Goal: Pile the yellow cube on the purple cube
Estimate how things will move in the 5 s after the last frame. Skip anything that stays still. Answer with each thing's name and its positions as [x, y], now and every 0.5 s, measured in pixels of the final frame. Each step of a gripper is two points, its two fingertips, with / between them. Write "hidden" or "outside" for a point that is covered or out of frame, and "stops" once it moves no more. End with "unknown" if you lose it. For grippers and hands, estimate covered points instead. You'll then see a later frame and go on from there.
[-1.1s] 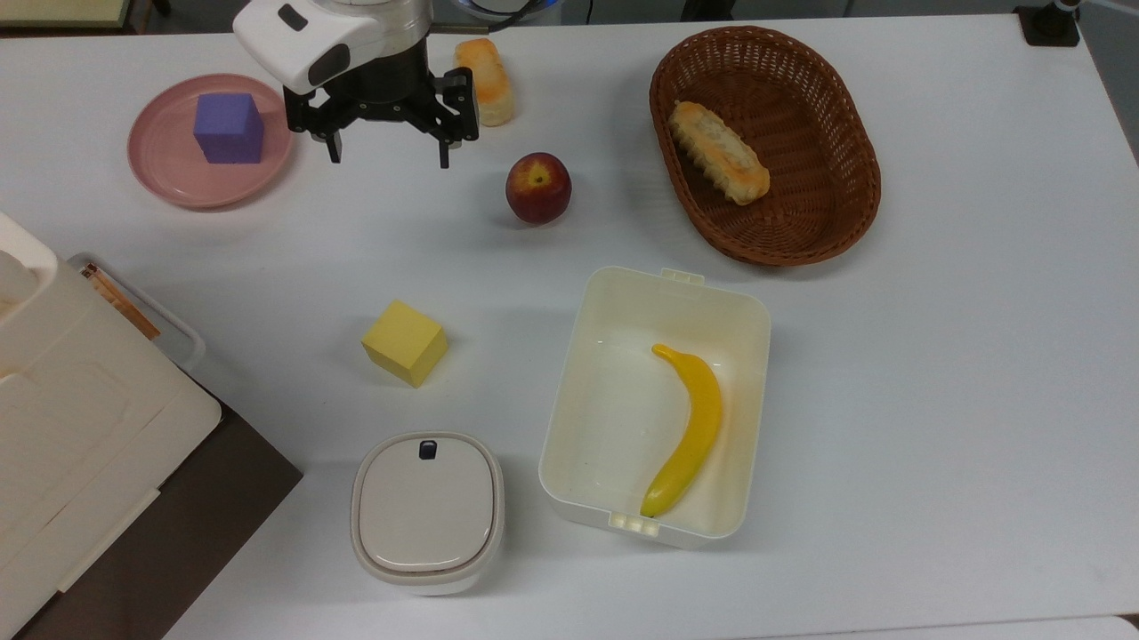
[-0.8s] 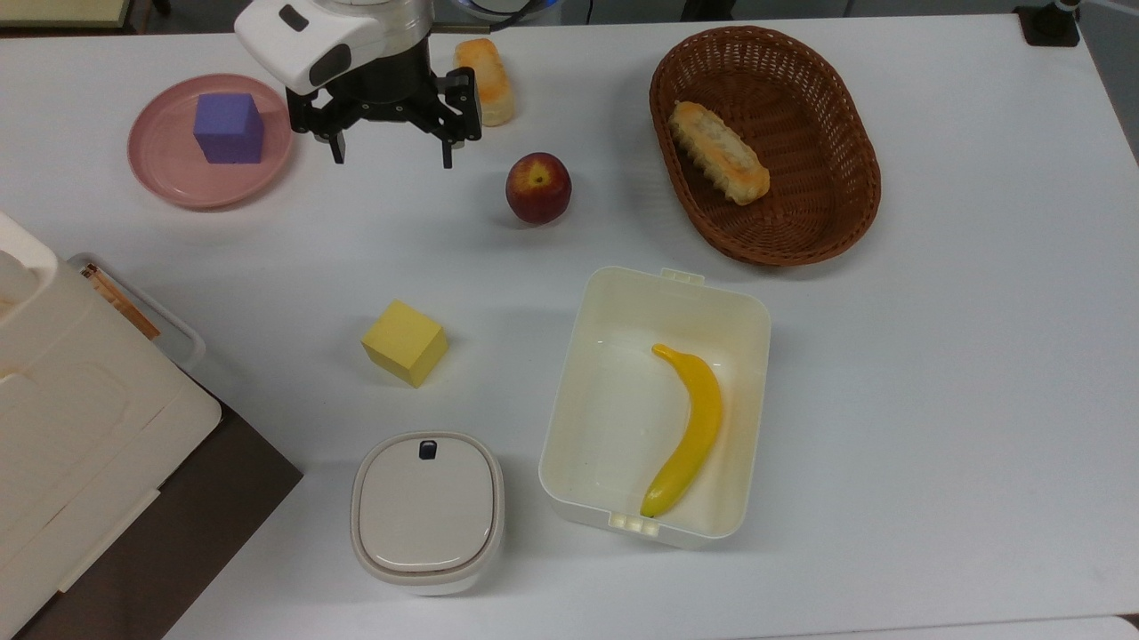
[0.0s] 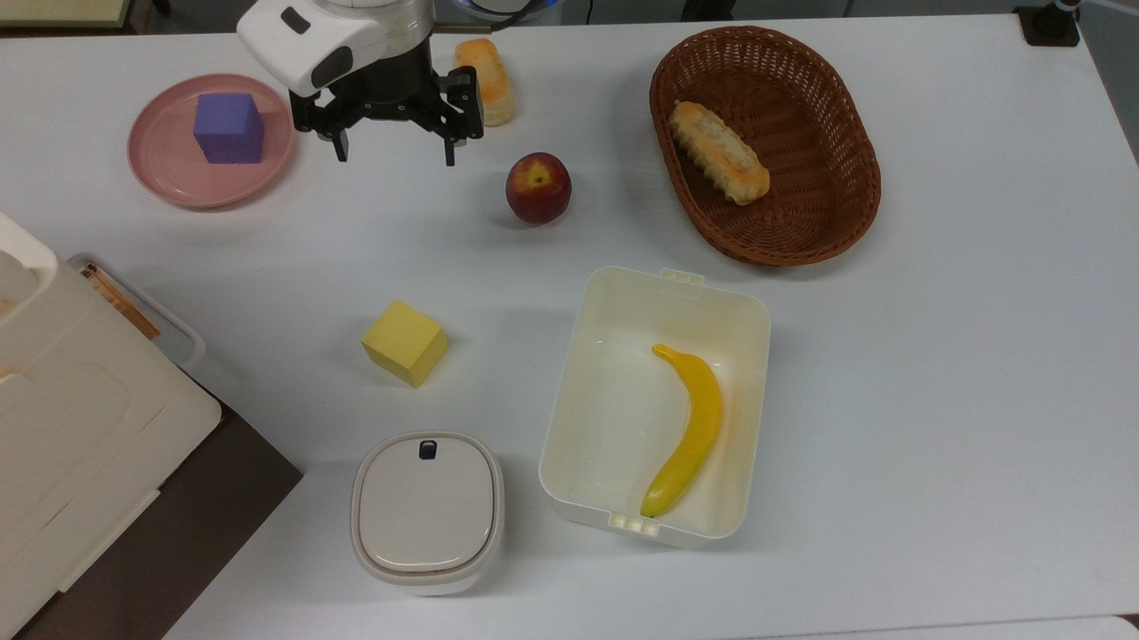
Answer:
yellow cube: [404, 343] [404, 343] [404, 343] [404, 343] [403, 343] [392, 337] [363, 299] [274, 170] [229, 133] [226, 96] [196, 66]
gripper: [349, 153]/[446, 156] [357, 152]/[452, 160] [345, 229]/[430, 257] [348, 305]/[419, 342] [360, 319]/[427, 355] [367, 330]/[415, 354] [337, 294]/[386, 313] [243, 164]/[298, 174] [192, 127]/[248, 136] [196, 99]/[250, 101] [167, 66]/[218, 64]

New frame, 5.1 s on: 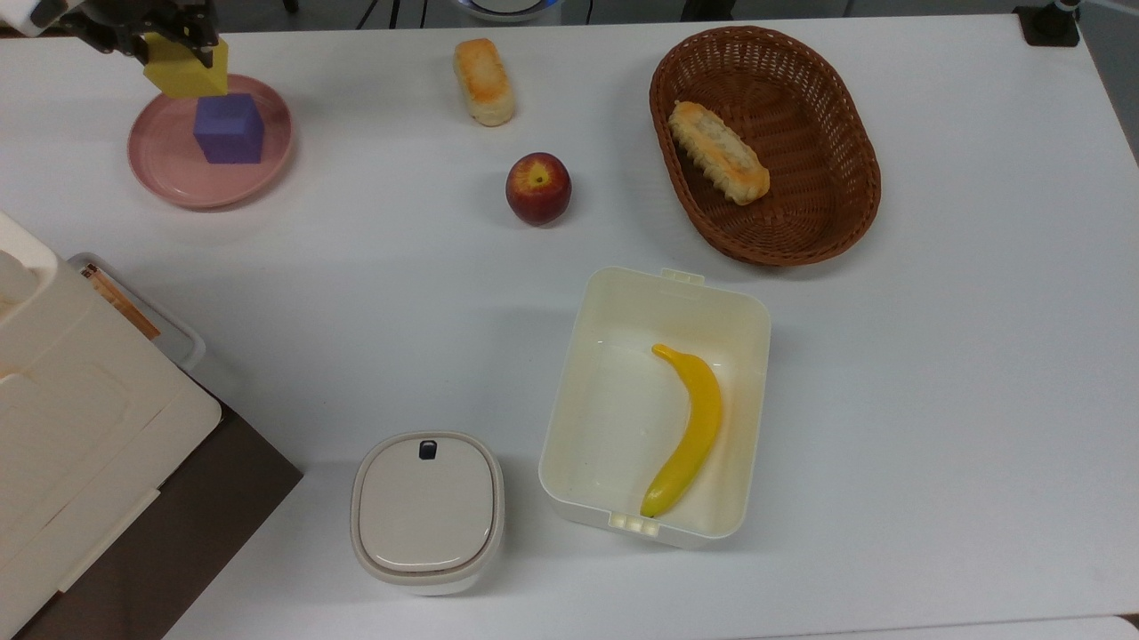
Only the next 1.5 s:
yellow cube: [187, 59] [199, 88] [208, 96] [208, 96]
gripper: [159, 65]/[209, 62] [175, 102]/[222, 98] [150, 101]/[226, 94] [156, 83]/[243, 71]

